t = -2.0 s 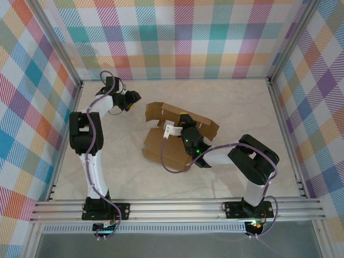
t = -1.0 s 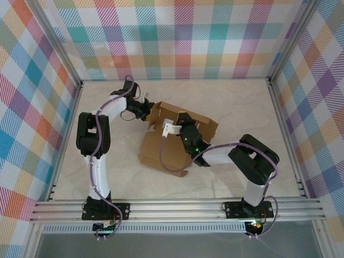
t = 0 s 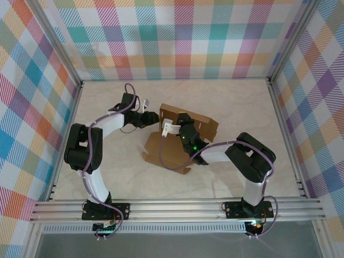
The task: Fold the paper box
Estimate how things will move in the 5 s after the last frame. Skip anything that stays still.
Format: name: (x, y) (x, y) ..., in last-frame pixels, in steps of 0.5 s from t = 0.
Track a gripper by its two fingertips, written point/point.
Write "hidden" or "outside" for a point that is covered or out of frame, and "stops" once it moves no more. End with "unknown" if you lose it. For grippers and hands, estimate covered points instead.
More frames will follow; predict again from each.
robot's left gripper: (153, 123)/(159, 121) (152, 122)/(159, 121) (151, 124)/(158, 123) (150, 123)/(158, 123) (153, 123)/(160, 123) (155, 123)/(161, 124) (154, 123)/(160, 124) (155, 124)/(162, 124) (158, 124)/(164, 124) (160, 122)/(166, 122) (162, 120)/(167, 121)

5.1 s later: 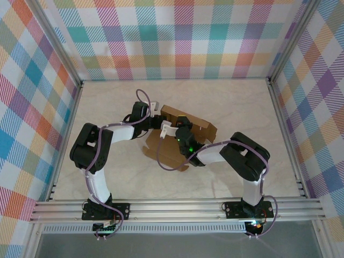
brown cardboard box: (179, 137) (178, 137) (179, 137) (180, 136) (180, 136) (180, 136) (184, 137) (187, 138) (185, 141) stops
robot's left gripper: (162, 120)/(167, 120) (163, 120)/(167, 120) (164, 119)/(166, 119) (164, 120)/(168, 120) (164, 120)/(166, 121) (165, 120)/(165, 120) (168, 122)/(168, 122) (168, 122)/(168, 122) (170, 123)/(170, 123) stops
robot's right gripper: (180, 117)/(180, 116) (181, 117)/(181, 117) (180, 117)/(180, 117) (181, 117)/(181, 117) (180, 117)/(180, 117) (180, 117)/(180, 117) (176, 130)/(181, 117) (175, 140)/(185, 124) (178, 111)/(195, 104) (184, 106)/(194, 109) (176, 113)/(182, 116)

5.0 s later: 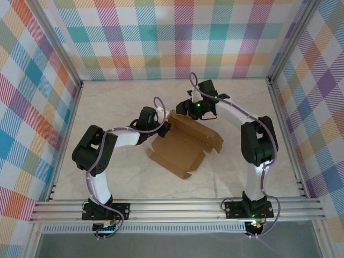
brown cardboard box: (184, 143) (183, 150) (181, 155) (179, 154) (176, 155) (174, 154) (175, 153) (179, 152) (181, 141) (182, 126) (181, 116)
robot's left gripper: (170, 124)/(171, 124) (168, 129)/(168, 130) (166, 135)/(167, 135) (165, 133)/(168, 134) (166, 131)/(169, 132) (166, 129)/(169, 131) (168, 129)/(168, 129) (168, 129)/(169, 129) (169, 129)/(169, 129) (163, 119)/(163, 119) (167, 111)/(168, 110)
robot's right gripper: (176, 113)/(182, 116) (174, 118)/(179, 121) (170, 121)/(176, 124) (170, 123)/(174, 125) (168, 123)/(172, 126) (168, 123)/(172, 126) (168, 121)/(171, 124) (170, 120)/(175, 125) (194, 103)/(203, 109) (224, 107)/(233, 114) (215, 116)/(221, 124)

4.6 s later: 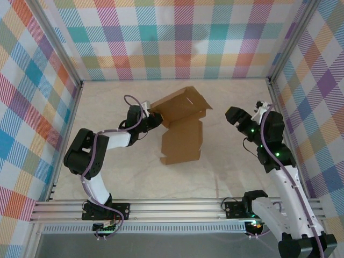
brown cardboard box: (182, 123) (181, 115) (181, 113) (182, 115) (185, 119) (186, 122) (183, 122) stops
robot's left gripper: (163, 117)/(163, 117) (168, 110)/(168, 110) (170, 111)/(170, 111) (170, 111)/(170, 111) (169, 114)/(169, 114) (168, 114)/(168, 114) (163, 113)/(163, 113) (159, 112)/(159, 112) stops
robot's right gripper: (227, 109)/(237, 116) (212, 113)/(216, 121) (200, 104)/(203, 109) (197, 105)/(198, 107) (200, 113)/(201, 116) (200, 114)/(205, 120) (206, 101)/(217, 107) (175, 89)/(190, 90) (180, 93)/(190, 94) (180, 96)/(183, 96) (180, 96)/(181, 96)

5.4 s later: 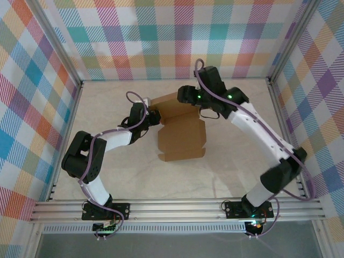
brown cardboard box: (180, 123) (183, 127) (182, 129) (181, 131) (180, 132) (183, 128) (185, 125) (187, 123) (184, 125) (184, 126) (183, 127)
robot's left gripper: (159, 114)/(159, 114) (163, 117)/(163, 117) stops
robot's right gripper: (181, 94)/(193, 96) (222, 86)/(231, 89) (200, 102)/(205, 100) (192, 110)/(197, 107) (191, 111)/(193, 110) (192, 113)/(195, 111) (190, 110)/(193, 108) (192, 108)/(197, 104) (191, 111)/(198, 105) (197, 101)/(203, 98) (189, 107)/(194, 103)

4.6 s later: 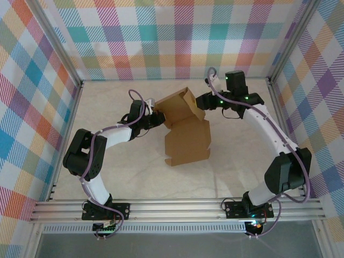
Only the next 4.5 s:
robot's right gripper: (195, 101)/(200, 99) (189, 107)/(194, 104) (186, 110)/(192, 105) (187, 109)/(192, 104) (188, 104)/(190, 101) (187, 104)/(190, 101) (187, 104)/(190, 100) (188, 99)/(189, 98) (186, 101)/(190, 97) (186, 103)/(190, 97)

